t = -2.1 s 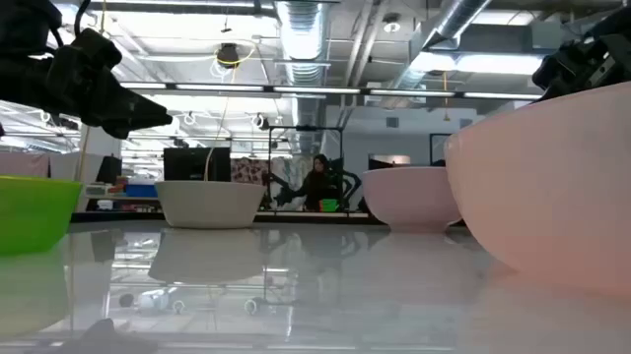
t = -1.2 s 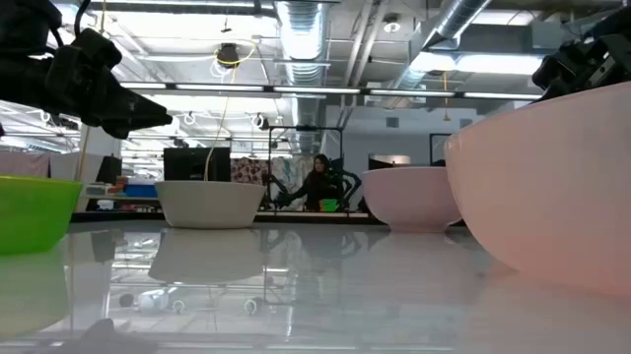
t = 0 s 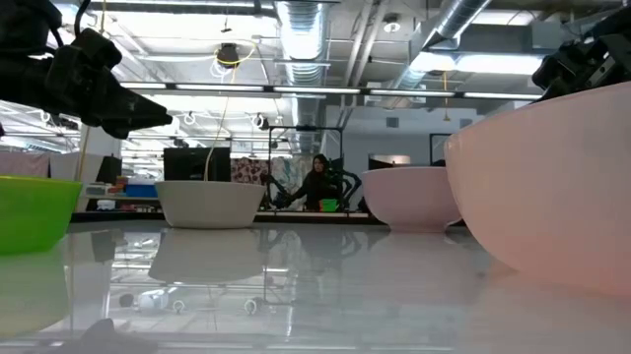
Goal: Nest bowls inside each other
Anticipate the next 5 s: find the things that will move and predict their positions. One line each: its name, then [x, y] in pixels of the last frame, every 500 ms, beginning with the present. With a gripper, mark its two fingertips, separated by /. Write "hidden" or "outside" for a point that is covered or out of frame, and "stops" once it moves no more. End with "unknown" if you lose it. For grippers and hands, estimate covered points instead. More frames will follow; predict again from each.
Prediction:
pale pink plastic bowl: [601, 187] [601, 187] [601, 187] [601, 187] [601, 187] [601, 187] [601, 187] [601, 187] [603, 187] [565, 114] [455, 66]
robot's right gripper: [496, 133]/[494, 137] [483, 92]/[481, 96] [486, 42]/[484, 46] outside [429, 7]/[425, 19] [523, 59]/[523, 84] outside outside outside [586, 120]/[586, 121] [441, 98]/[441, 99]

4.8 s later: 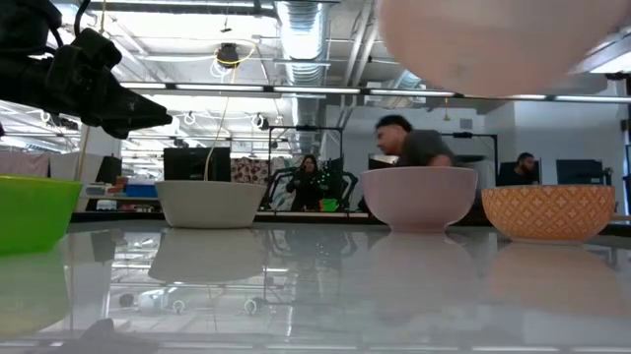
pale pink plastic bowl: [505, 29] [397, 108] [404, 135] [411, 162] [418, 184] stops
robot's right gripper: [490, 77]/[490, 77] [426, 127]/[427, 127] [446, 159]/[446, 159] [450, 181]/[450, 181] [450, 180]/[457, 181] [453, 168]/[468, 170] [447, 143]/[452, 143] [465, 152]/[465, 152] [469, 168]/[469, 168] [451, 152]/[451, 152] [426, 175]/[426, 175]

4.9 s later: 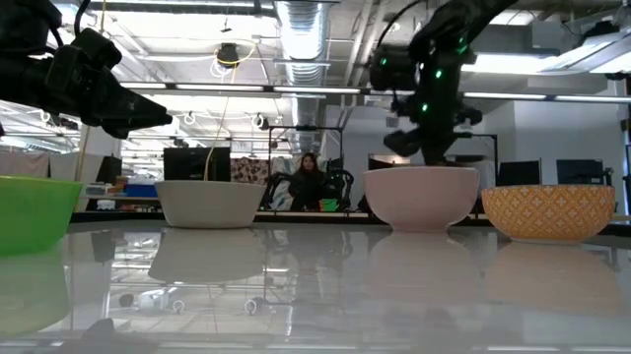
white bowl: [210, 204] [210, 204] [210, 204] [210, 204] [210, 204] [210, 204] [210, 204] [211, 203] [233, 161] [307, 102] [392, 121]
robot's right gripper: [429, 169]/[429, 169] [417, 155]/[417, 155] [403, 136]/[404, 136] [416, 157]/[416, 157] [326, 101]/[327, 101] [255, 141]/[271, 148] [251, 188]/[275, 195] [252, 196]/[265, 200] [259, 154]/[259, 154] [349, 90]/[349, 90] [420, 116]/[420, 116]

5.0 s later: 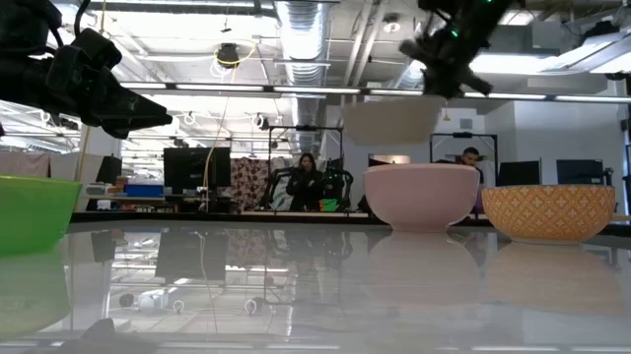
white bowl: [392, 121] [410, 154] [418, 168] [420, 173] [422, 178] stops
robot's right gripper: [420, 116]/[420, 116] [438, 148]/[438, 148] [445, 159]/[446, 159] [443, 168]/[449, 169] [435, 147]/[450, 152] [429, 137]/[443, 142] [384, 79]/[385, 80] [460, 102]/[463, 106] [497, 133]/[510, 142] [498, 187]/[529, 195] [521, 220]/[532, 220]

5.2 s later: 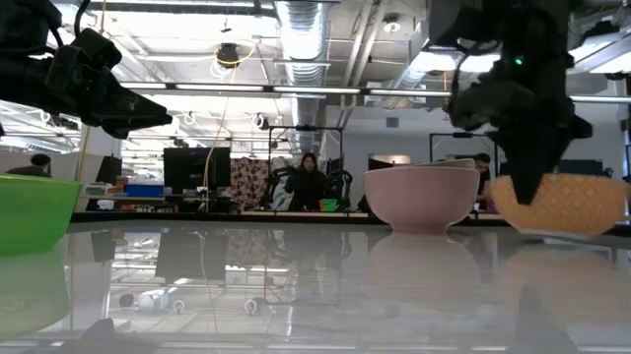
orange patterned bowl: [559, 206] [517, 88] [443, 118] [412, 143] [421, 165] [420, 171] [421, 174] hidden hidden hidden hidden
robot's right gripper: [520, 204]/[522, 204] [480, 85]/[481, 86] [397, 100]/[397, 100] [395, 152]/[395, 152] [407, 170]/[407, 170] [405, 174]/[405, 174] [408, 175]/[409, 175] [414, 188]/[414, 188] [415, 188]/[416, 188] [407, 171]/[413, 172] [395, 112]/[403, 117]

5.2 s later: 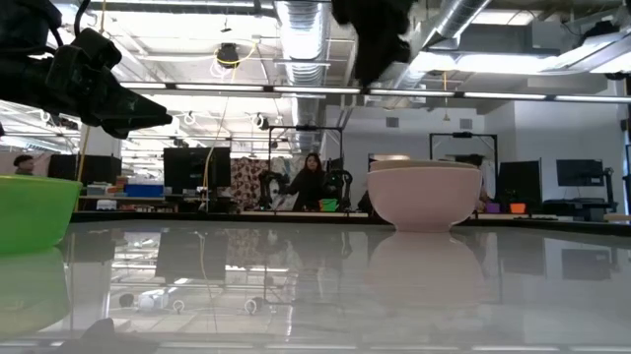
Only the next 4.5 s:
green bowl: [18, 213] [18, 213] [18, 213] [18, 213] [15, 211] [4, 200] hidden hidden hidden hidden
robot's right gripper: [355, 79]/[363, 89] [224, 36]/[224, 47] [78, 88]/[79, 86] [31, 133]/[29, 115] [27, 204]/[22, 175] outside [30, 176]/[30, 176] [62, 130]/[62, 130] [69, 54]/[82, 63] [3, 108]/[71, 145]

